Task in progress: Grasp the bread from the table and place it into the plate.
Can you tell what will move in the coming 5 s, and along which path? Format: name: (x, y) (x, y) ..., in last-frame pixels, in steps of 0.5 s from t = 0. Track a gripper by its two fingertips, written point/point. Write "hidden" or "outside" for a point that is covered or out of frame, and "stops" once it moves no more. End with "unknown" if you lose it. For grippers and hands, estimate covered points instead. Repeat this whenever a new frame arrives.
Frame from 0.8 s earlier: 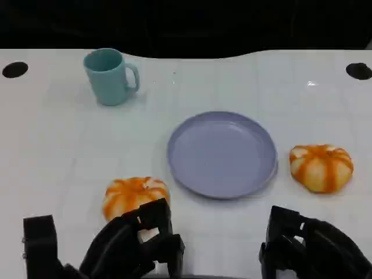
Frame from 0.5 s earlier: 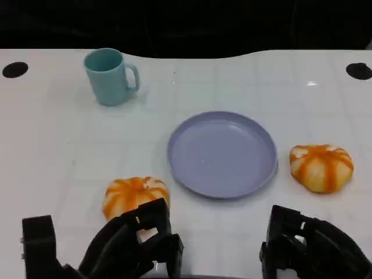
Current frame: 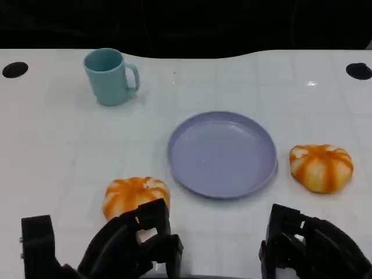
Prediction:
orange striped bread roll: (136, 205) (136, 205) (136, 205) (136, 205) (136, 205) (136, 203) (133, 196) (126, 182) (130, 149) (174, 127) (206, 133)
left gripper: (174, 276)/(168, 242) (159, 230)/(179, 196) (147, 231)/(170, 165) (139, 237)/(165, 164) (135, 234)/(161, 174) (138, 227)/(159, 180) (142, 219)/(155, 177) (138, 205)/(145, 169) (144, 174)/(146, 135) (184, 152)/(188, 112) (212, 157)/(221, 117)

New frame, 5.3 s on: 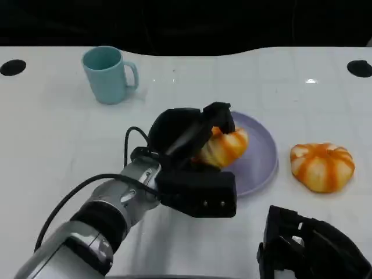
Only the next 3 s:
orange striped bread roll: (217, 146) (219, 166) stops
left gripper: (220, 170)/(233, 130) (215, 180)/(233, 131) (208, 180)/(221, 142) (201, 180)/(210, 154) (187, 224)/(186, 195) (175, 268)/(168, 233) (173, 277)/(167, 242)

